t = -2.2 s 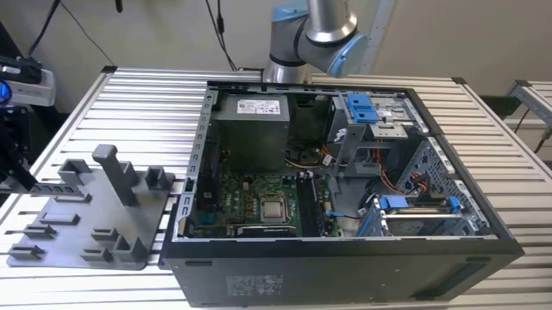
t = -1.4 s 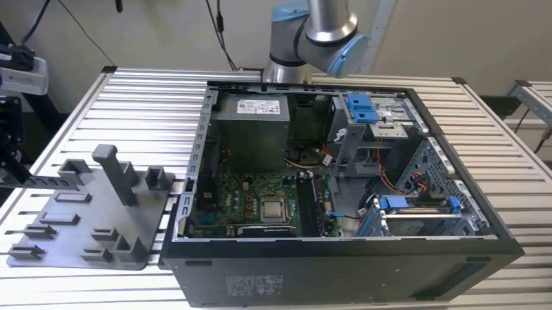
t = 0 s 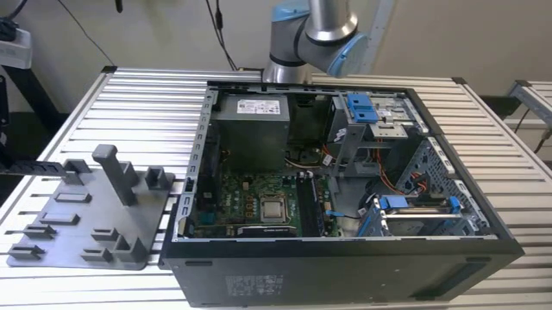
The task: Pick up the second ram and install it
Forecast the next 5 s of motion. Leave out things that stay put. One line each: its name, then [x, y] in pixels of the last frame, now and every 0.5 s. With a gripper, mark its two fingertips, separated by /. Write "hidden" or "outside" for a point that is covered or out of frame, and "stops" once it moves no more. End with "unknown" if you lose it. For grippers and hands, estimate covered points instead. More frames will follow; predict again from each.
RAM stick: [16, 168] [10, 162] [5, 156] [1, 151] [0, 145] [0, 140] [0, 138] [0, 137] [1, 137] [4, 137] [13, 137]
gripper: [5, 167]/[3, 170] outside outside outside outside outside outside outside outside outside [6, 137]/[4, 140]

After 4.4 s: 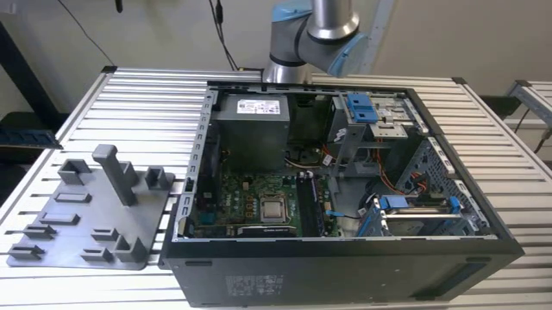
RAM stick: [3, 137] [12, 137] [20, 137] [30, 137] [39, 137] [49, 137] [59, 137] [70, 137] [80, 137] [92, 137] [104, 137]
gripper: outside [4, 137]/[2, 140] [13, 137]/[11, 140] [22, 137]/[20, 140] [32, 137]/[31, 139] [43, 137]/[42, 139] [54, 137]/[53, 139] [65, 137]/[64, 139] [77, 137]/[75, 139] [89, 137]/[87, 139] [101, 136]/[100, 139]

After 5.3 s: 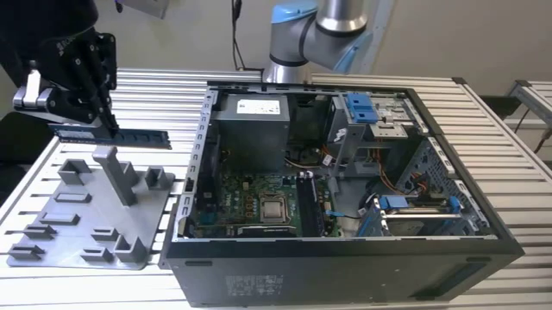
RAM stick: [111, 137] [124, 137] [137, 137] [150, 137] [162, 137] [175, 137] [187, 137] [200, 137] [213, 137] [227, 137] [240, 137]
gripper: [109, 136]/[108, 139] [122, 136]/[121, 139] [135, 136]/[134, 138] [148, 136]/[147, 138] [161, 136]/[160, 138] [173, 136]/[173, 138] [186, 136]/[185, 138] [199, 135]/[199, 138] [212, 135]/[212, 138] [226, 135]/[225, 137] [239, 135]/[239, 137]

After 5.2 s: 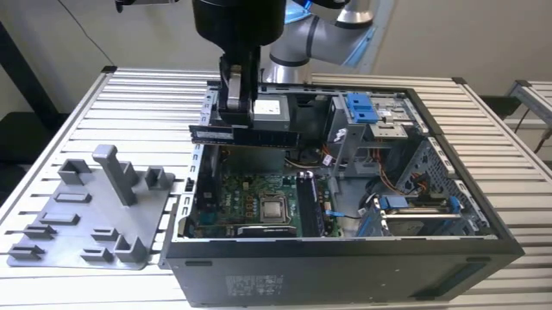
RAM stick: [245, 137] [258, 137] [271, 137] [283, 137] [293, 137] [300, 137] [307, 137] [315, 137] [323, 137] [331, 138] [333, 138]
gripper: [245, 135]/[244, 137] [258, 135]/[258, 137] [272, 135]/[272, 137] [282, 135]/[282, 137] [291, 135]/[291, 137] [298, 134]/[298, 137] [304, 134]/[305, 137] [314, 134]/[314, 137] [323, 134]/[323, 136] [329, 134]/[330, 136] [330, 134]/[330, 136]

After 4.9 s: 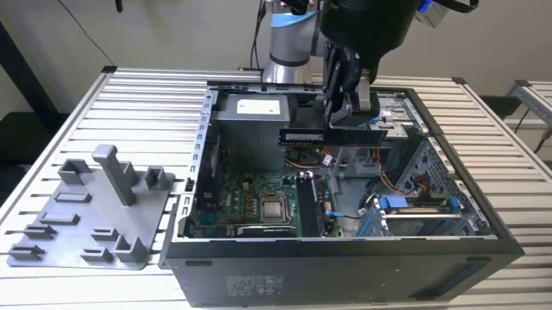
RAM stick: [333, 138] [333, 138] [332, 136] [331, 133] [329, 126] [327, 120] [326, 114] [324, 108] [322, 102] [320, 97] [318, 93]
gripper: [330, 134]/[330, 136] [330, 134]/[330, 136] [330, 133]/[330, 135] [328, 128]/[329, 131] [326, 122]/[327, 124] [324, 116]/[325, 118] [322, 110]/[323, 112] [320, 104]/[321, 105] [318, 97]/[319, 99] [317, 92]/[317, 94] [315, 89]/[316, 90]

